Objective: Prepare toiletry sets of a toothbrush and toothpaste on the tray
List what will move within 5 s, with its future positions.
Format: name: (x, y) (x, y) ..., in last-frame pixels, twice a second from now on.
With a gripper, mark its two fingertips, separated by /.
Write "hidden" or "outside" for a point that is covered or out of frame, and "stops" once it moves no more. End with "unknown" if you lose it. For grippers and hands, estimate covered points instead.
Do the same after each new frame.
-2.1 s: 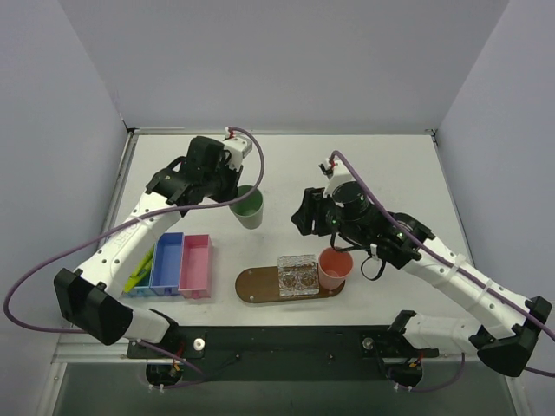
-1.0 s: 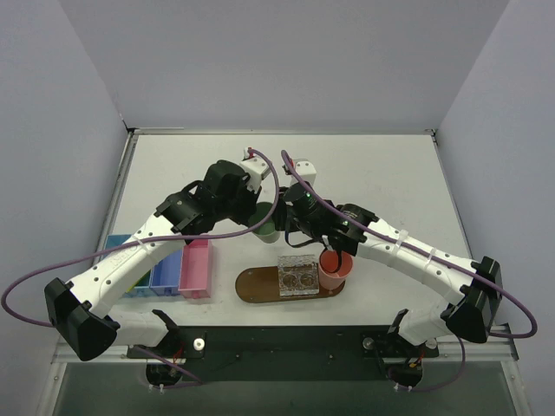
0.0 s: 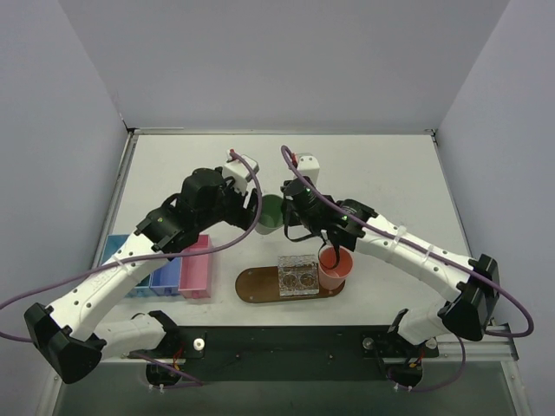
green cup: (270, 214) (278, 219) (266, 245) (253, 270) stops
robot's left gripper: (239, 195)/(260, 209) (199, 157)/(224, 160) (198, 170)/(221, 173) (198, 170)/(221, 173) (200, 169)/(223, 173) (201, 169)/(224, 173) (201, 169)/(225, 173) (201, 169)/(225, 174) (201, 170)/(225, 174) (157, 209)/(182, 199) (128, 262)/(148, 242)
robot's right gripper: (282, 208)/(286, 207) (292, 210)/(296, 209) (275, 235)/(279, 234) (264, 257)/(268, 255) (266, 255)/(270, 253) (266, 258)/(269, 256) (267, 260)/(271, 259) (263, 262)/(274, 257) (263, 259)/(278, 251) (308, 213)/(327, 209) (349, 199)/(366, 200)

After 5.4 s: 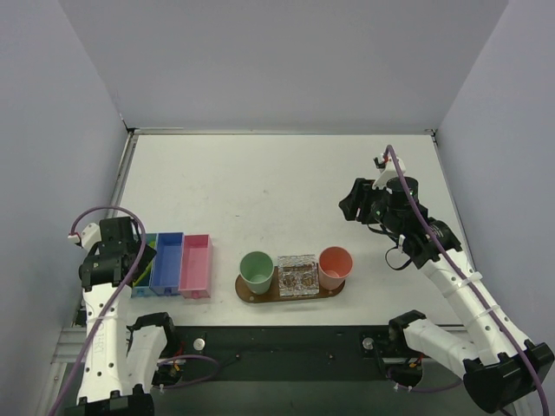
lime green toothpaste tube: (142, 262) (142, 262) (142, 262) (142, 262) (142, 261) (140, 259) (138, 257) (136, 248) (136, 234) (149, 219) (180, 206)
robot's left gripper: (127, 281)/(145, 258) (134, 284)/(148, 262) (132, 283)/(144, 263) (131, 280)/(140, 263) (133, 278)/(140, 265) (132, 274)/(133, 271) (126, 265)/(126, 265) (123, 250)/(123, 250) (131, 240)/(131, 240) (134, 226)/(134, 226) (165, 210)/(165, 210)
robot's right gripper: (341, 203)/(358, 203) (341, 203)/(358, 203) (342, 203)/(357, 203) (341, 203)/(356, 203) (340, 202)/(355, 201) (340, 201)/(355, 201) (339, 201)/(354, 201) (338, 202)/(352, 202) (337, 203)/(351, 203) (336, 203)/(350, 203) (308, 209)/(320, 204)

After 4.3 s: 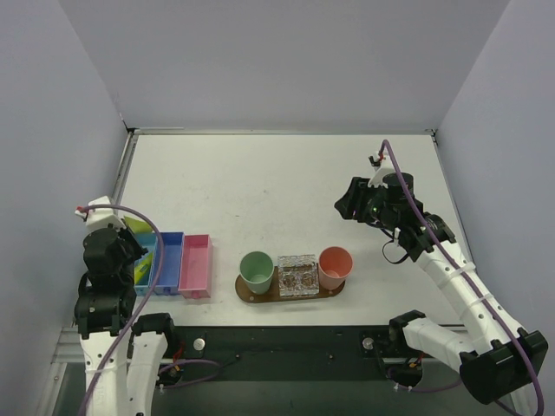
lime green toothpaste tube: (137, 225) (166, 210) (201, 204) (238, 217) (260, 225) (271, 233) (274, 235) (275, 219) (277, 223) (281, 232) (286, 244)
robot's left gripper: (130, 232)/(130, 232) (151, 217)/(151, 217) (179, 206)/(179, 206) (214, 214)/(214, 214) (235, 218)/(235, 218) (247, 220)/(247, 220) (252, 196)/(259, 219) (283, 207)/(285, 230) (293, 222)/(293, 227) (297, 240)/(297, 245) (299, 250)/(299, 255)
robot's right gripper: (337, 204)/(351, 204) (325, 205)/(339, 203) (291, 207)/(302, 200) (268, 203)/(274, 191) (259, 217)/(262, 205) (255, 221)/(256, 217) (261, 220)/(262, 218) (271, 198)/(272, 195) (276, 201)/(280, 195) (295, 221)/(303, 210) (292, 233)/(299, 224)

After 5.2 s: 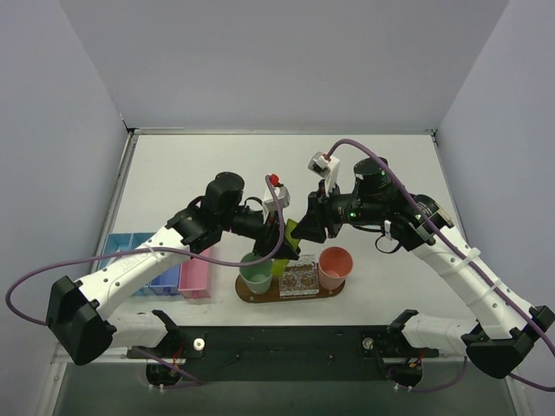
lime green toothpaste tube: (286, 247) (294, 238) (316, 234) (313, 240) (310, 245) (307, 250) (306, 252) (304, 255) (303, 259) (304, 262) (305, 263)
robot's left gripper: (300, 252)/(300, 257) (305, 233)/(304, 256) (249, 159)/(267, 174) (212, 161)/(237, 165) stops
robot's right gripper: (292, 233)/(298, 225) (300, 227)/(302, 225) (322, 227)/(325, 225) (306, 239)/(309, 236) (306, 241)/(309, 238) (308, 243)/(311, 241) (307, 247)/(310, 244) (304, 250)/(306, 247) (300, 251)/(303, 249) stops

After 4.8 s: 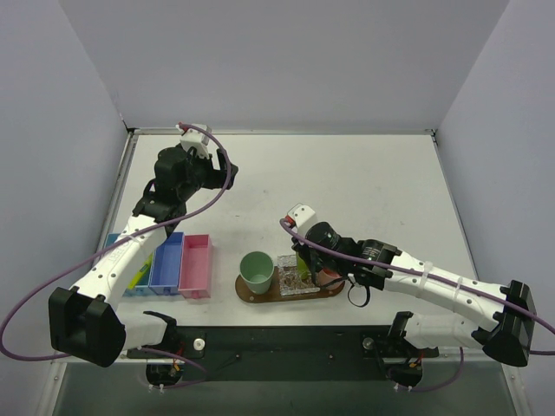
lime green toothpaste tube: (138, 273) (138, 273) (138, 273) (138, 273) (138, 273) (138, 273) (139, 272) (142, 270) (146, 265) stops
robot's left gripper: (212, 163)/(237, 167) (212, 163)/(237, 167) (212, 163)/(237, 168) (162, 192)/(188, 181) (112, 264)/(129, 238) (122, 286)/(134, 262) (122, 293)/(133, 267) (124, 291)/(136, 266) (125, 283)/(135, 260) (126, 278)/(136, 257) (120, 250)/(142, 231)
robot's right gripper: (300, 255)/(302, 252) (297, 256)/(303, 251) (293, 258)/(310, 243) (312, 223)/(333, 211) (312, 216)/(333, 204) (311, 216)/(331, 205) (311, 216)/(331, 205) (312, 215)/(333, 204) (313, 216)/(334, 205) (313, 217)/(334, 206) (323, 211)/(344, 201)

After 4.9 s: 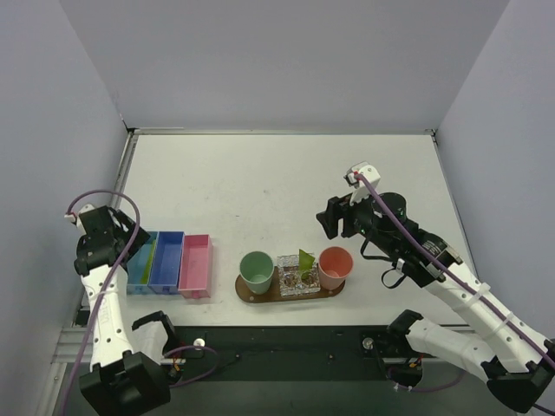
robot's left gripper: (121, 259)/(142, 238) (129, 246)/(136, 242) (136, 249)/(143, 246) (139, 252)/(151, 247) (142, 252)/(149, 249) (146, 236)/(146, 236) (140, 231)/(145, 229) (138, 254)/(145, 250) (139, 259)/(148, 254) (140, 260)/(150, 253) (146, 255)/(156, 249)
robot's right gripper: (318, 214)/(339, 204) (329, 208)/(350, 198) (335, 206)/(357, 197) (341, 206)/(363, 197) (345, 205)/(367, 196) (345, 205)/(367, 196) (345, 204)/(367, 196) (360, 191)/(387, 185) (403, 158)/(428, 165) (415, 168)/(439, 179) (415, 169)/(437, 180)

